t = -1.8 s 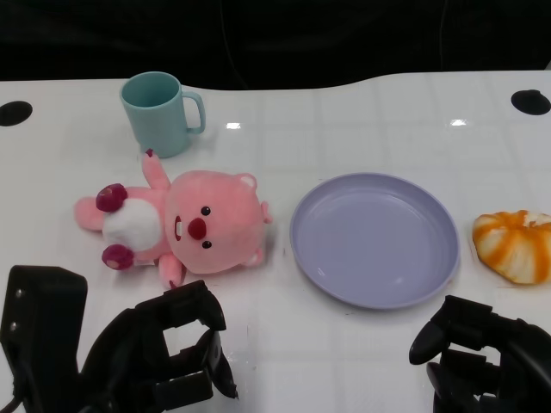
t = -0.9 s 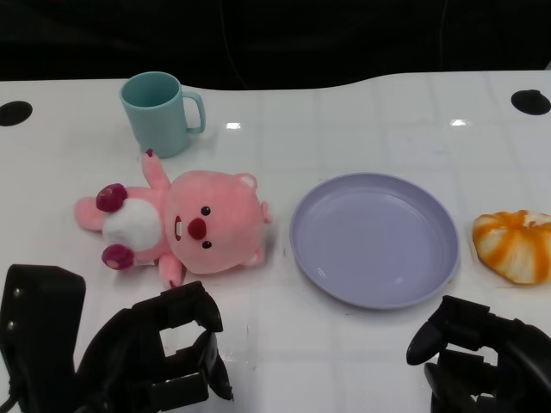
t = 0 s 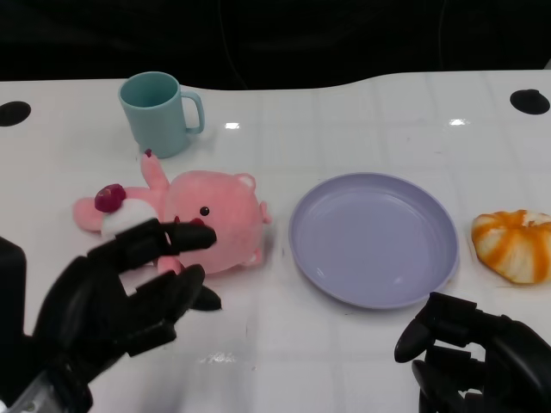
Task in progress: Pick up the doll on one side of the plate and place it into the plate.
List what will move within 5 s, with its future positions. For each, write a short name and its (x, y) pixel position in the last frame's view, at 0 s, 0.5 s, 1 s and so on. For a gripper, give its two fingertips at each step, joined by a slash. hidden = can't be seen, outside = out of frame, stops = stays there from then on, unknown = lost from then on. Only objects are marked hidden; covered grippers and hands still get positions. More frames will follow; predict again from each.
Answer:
pink plush doll: (181, 221) (181, 221) (181, 221) (181, 221) (181, 221) (182, 218) (180, 213) (180, 212) (181, 217) (184, 222) (188, 210)
left gripper: (201, 266)/(215, 237) (182, 245)/(186, 178) (191, 245)/(179, 174) (200, 245)/(173, 171) (209, 245)/(166, 167) (190, 250)/(173, 177) (171, 245)/(171, 180) (160, 239)/(168, 185) (158, 236)/(168, 189) (159, 239)/(169, 192) (163, 227)/(170, 178)
right gripper: (414, 361)/(397, 360) (415, 363)/(398, 361) (416, 365)/(399, 363) (417, 368)/(399, 365) (418, 370)/(400, 367) (418, 372)/(400, 369) (418, 375)/(400, 372) (420, 378)/(401, 375) stops

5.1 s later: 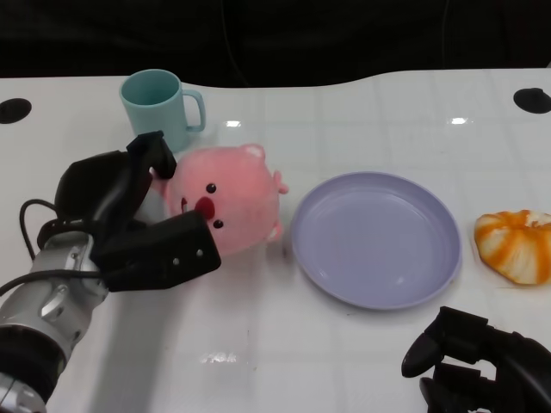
pink plush doll: (189, 207) (238, 194) (297, 194) (356, 195) (380, 210) (376, 224) stops
left gripper: (164, 224)/(170, 175) (211, 211)/(216, 162) (269, 210)/(275, 161) (328, 210)/(334, 161) (348, 219)/(366, 171) (349, 229)/(370, 143) (331, 223)/(347, 125) (311, 221)/(314, 129) (289, 239)/(300, 171) (249, 280)/(267, 259) (228, 308)/(245, 307)
right gripper: (422, 379)/(404, 375) (422, 380)/(404, 377) (418, 384)/(400, 380) (414, 387)/(396, 384) (412, 387)/(394, 384) (412, 386)/(394, 383) (414, 385)/(396, 382) (417, 384)/(399, 380) stops

